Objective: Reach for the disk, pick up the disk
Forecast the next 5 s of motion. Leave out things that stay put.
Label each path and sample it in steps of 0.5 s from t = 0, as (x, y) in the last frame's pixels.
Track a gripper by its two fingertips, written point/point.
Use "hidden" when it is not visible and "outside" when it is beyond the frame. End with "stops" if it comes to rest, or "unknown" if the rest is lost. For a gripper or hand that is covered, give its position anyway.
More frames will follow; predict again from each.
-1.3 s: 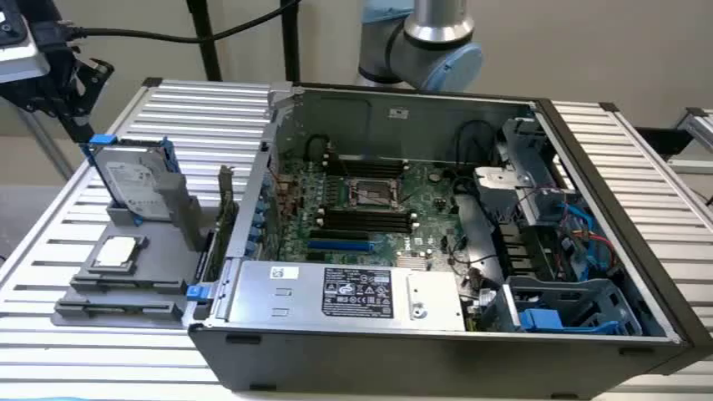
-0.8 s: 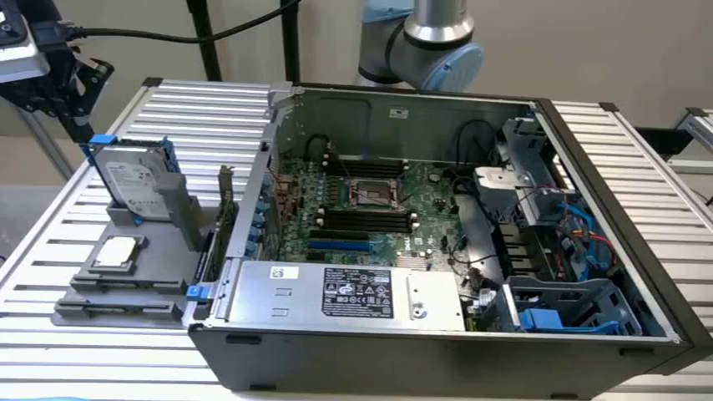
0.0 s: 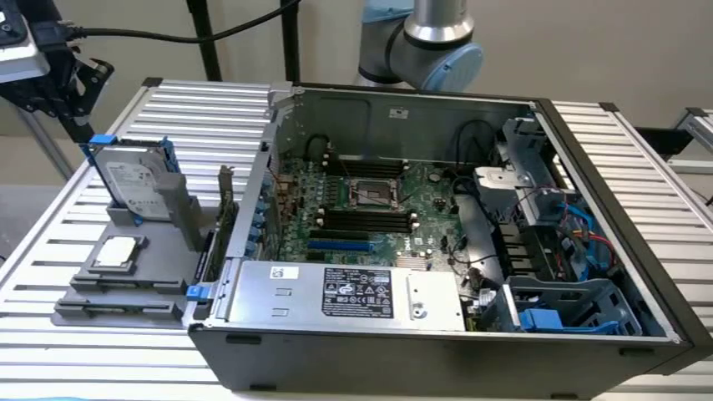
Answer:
gripper: (53, 134)/(52, 134) (55, 123)/(55, 123) (51, 113)/(50, 113) (50, 111)/(49, 111) stops

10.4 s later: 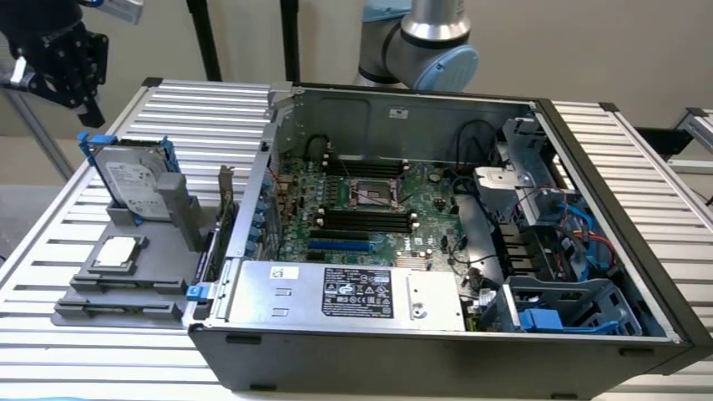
gripper: (50, 112)/(50, 113) (51, 110)/(51, 110) (49, 108)/(49, 108) (43, 107)/(43, 107) (45, 101)/(41, 114) (49, 95)/(40, 120) (52, 97)/(42, 127) (54, 107)/(45, 137) (58, 113)/(50, 143) (61, 118)/(54, 148) (65, 124)/(58, 154)

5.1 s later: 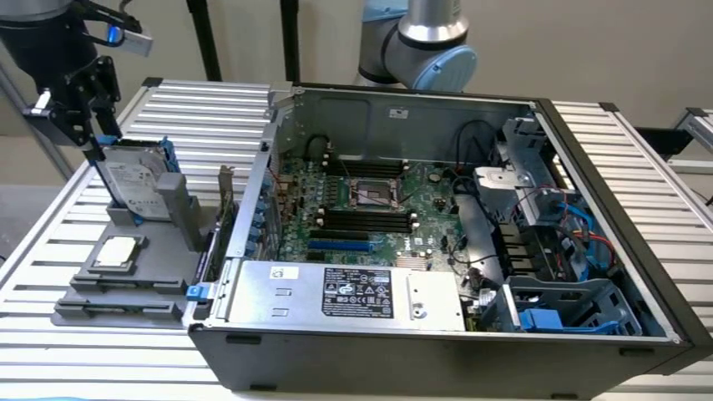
gripper: (66, 126)/(59, 155) (70, 131)/(63, 161) (73, 135)/(67, 165) (74, 137)/(68, 167) (74, 138)/(68, 167) (74, 138)/(68, 167) (73, 137)/(69, 166) (72, 137)/(68, 166) (72, 137)/(68, 166) (72, 142)/(69, 162) (71, 145)/(69, 160)

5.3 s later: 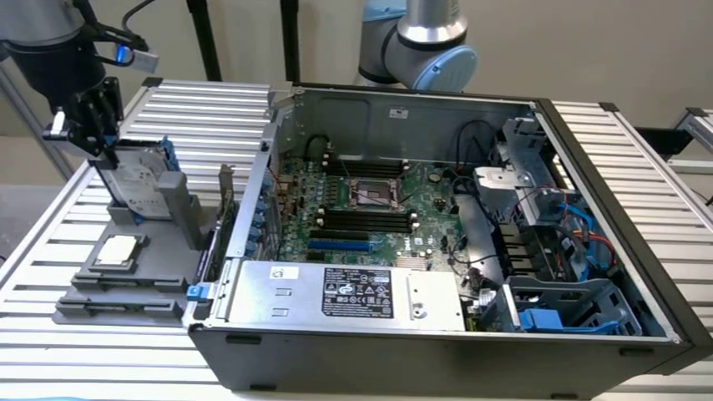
hard disk in blue caddy: (139, 179) (139, 180) (139, 180) (138, 180) (138, 180) (138, 179) (136, 174) (134, 165) (135, 152) (136, 138) (137, 124)
gripper: (71, 146)/(69, 161) (71, 148)/(69, 163) (71, 149)/(69, 165) (71, 149)/(69, 164) (71, 149)/(69, 164) (70, 148)/(68, 163) (66, 139)/(64, 155) (61, 125)/(58, 141) (55, 109)/(53, 125) (52, 92)/(49, 108) (57, 74)/(54, 90)

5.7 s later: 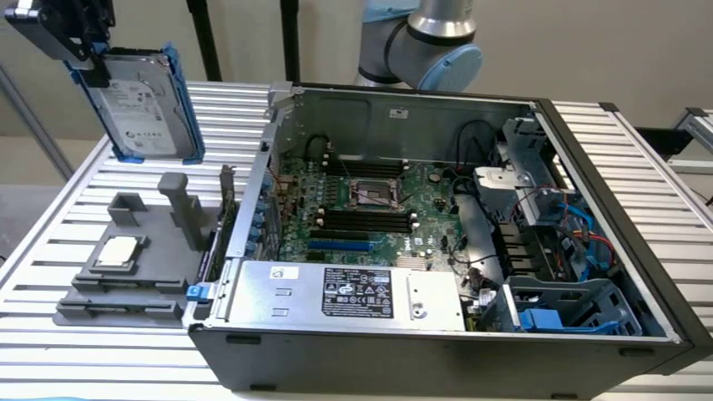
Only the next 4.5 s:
hard disk in blue caddy: (138, 105) (150, 90) (161, 76) (169, 67) (176, 58) (186, 50) (203, 52) (219, 54) (236, 58) (248, 62)
gripper: (75, 47)/(73, 64) (93, 28)/(92, 45) (111, 9)/(110, 25) outside/(120, 5) outside outside outside outside/(212, 5) outside/(237, 12) (258, 0)/(262, 19)

